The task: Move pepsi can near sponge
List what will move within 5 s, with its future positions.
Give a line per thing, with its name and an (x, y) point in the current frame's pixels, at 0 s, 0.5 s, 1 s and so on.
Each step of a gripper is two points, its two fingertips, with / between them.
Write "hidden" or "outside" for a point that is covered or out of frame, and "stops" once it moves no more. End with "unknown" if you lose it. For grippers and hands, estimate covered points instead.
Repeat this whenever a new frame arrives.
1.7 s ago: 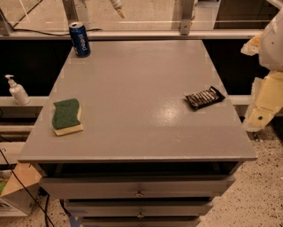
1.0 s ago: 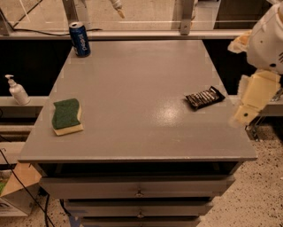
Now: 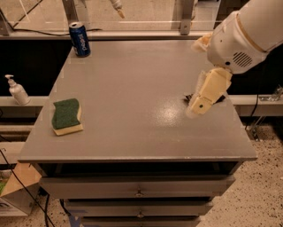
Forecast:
robot gripper: (191, 114)/(193, 47) (171, 106)/(176, 44) (151, 97)/(159, 41) (138, 92)/(147, 39) (138, 93)/(152, 43) (119, 87)/(137, 41) (108, 84)/(128, 40) (105, 81)/(127, 41) (97, 78)/(122, 41) (88, 73)/(113, 39) (86, 72)/(113, 40)

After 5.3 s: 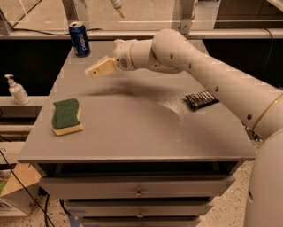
blue pepsi can: (80, 39) (80, 39) (80, 39) (80, 39) (80, 39) (80, 39) (80, 39) (79, 39) (81, 40) (84, 41) (87, 42)
robot gripper: (88, 74)/(115, 42) (82, 72)/(110, 40) (78, 68)/(106, 38) (75, 64)/(104, 35) (72, 60)/(101, 32) (65, 54)/(94, 27) (62, 51)/(90, 25) (66, 46)/(83, 30) (70, 44)/(82, 31) (75, 45)/(85, 32) (79, 46)/(88, 33)

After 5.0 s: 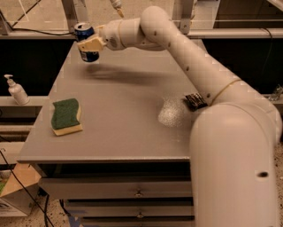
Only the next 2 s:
blue pepsi can: (87, 42) (94, 56) (100, 70) (104, 80) (104, 85)
robot gripper: (79, 46)/(88, 33) (87, 61)/(96, 45) (94, 74)/(101, 58) (98, 85)/(105, 66) (98, 90)/(103, 71)

